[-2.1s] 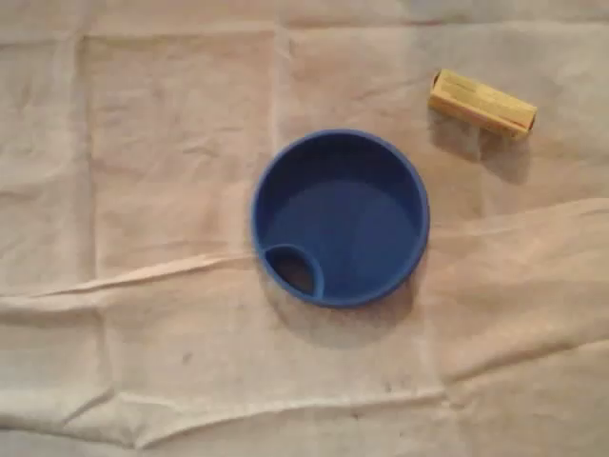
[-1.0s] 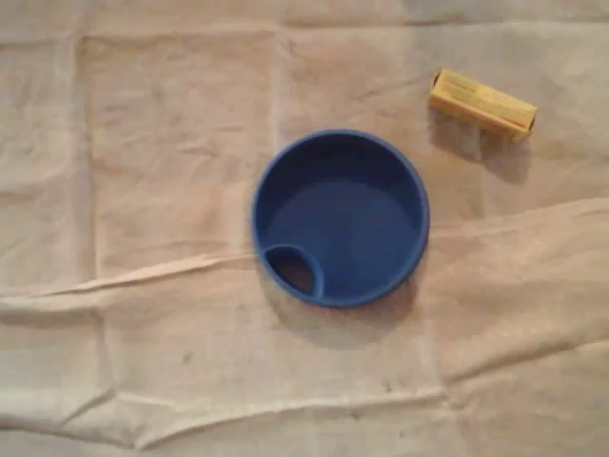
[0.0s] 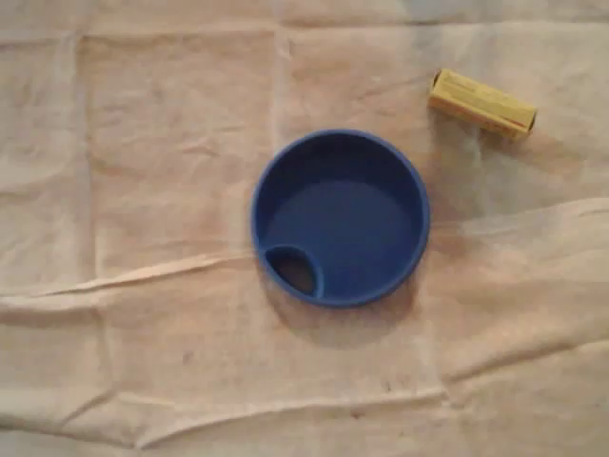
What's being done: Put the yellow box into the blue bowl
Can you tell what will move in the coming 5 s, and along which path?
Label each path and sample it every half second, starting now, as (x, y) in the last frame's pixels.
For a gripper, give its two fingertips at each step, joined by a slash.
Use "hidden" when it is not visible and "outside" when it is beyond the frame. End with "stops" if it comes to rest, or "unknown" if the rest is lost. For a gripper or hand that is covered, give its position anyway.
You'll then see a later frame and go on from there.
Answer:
yellow box: (481, 105) (481, 105) (481, 105) (481, 105) (481, 105) (481, 105) (481, 105) (481, 105) (481, 105) (486, 100) (498, 88)
black robot gripper: outside (501, 44)/(503, 34) (504, 92)/(506, 82) (507, 117)/(516, 93) (511, 134)/(526, 93) (515, 151)/(537, 93) (511, 147)/(533, 89) (502, 144)/(525, 88) (501, 148)/(522, 96) (511, 135)/(526, 97) (528, 115)/(538, 91)

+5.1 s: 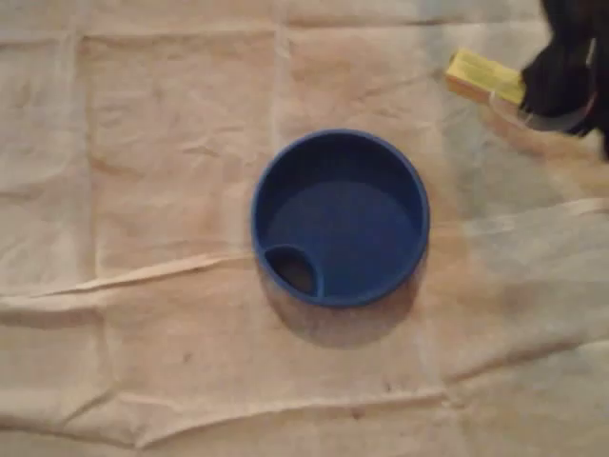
yellow box: (501, 86) (522, 64) (477, 88) (407, 149) (345, 207) (332, 225) (338, 219) (345, 209) stops
black robot gripper: (532, 110)/(540, 89) (561, 92)/(566, 69) (519, 119)/(525, 94) (446, 181)/(452, 156) (378, 232)/(384, 208) (363, 245)/(372, 212) (355, 252)/(367, 210) (373, 205)/(385, 164) (392, 156)/(404, 118) outside outside

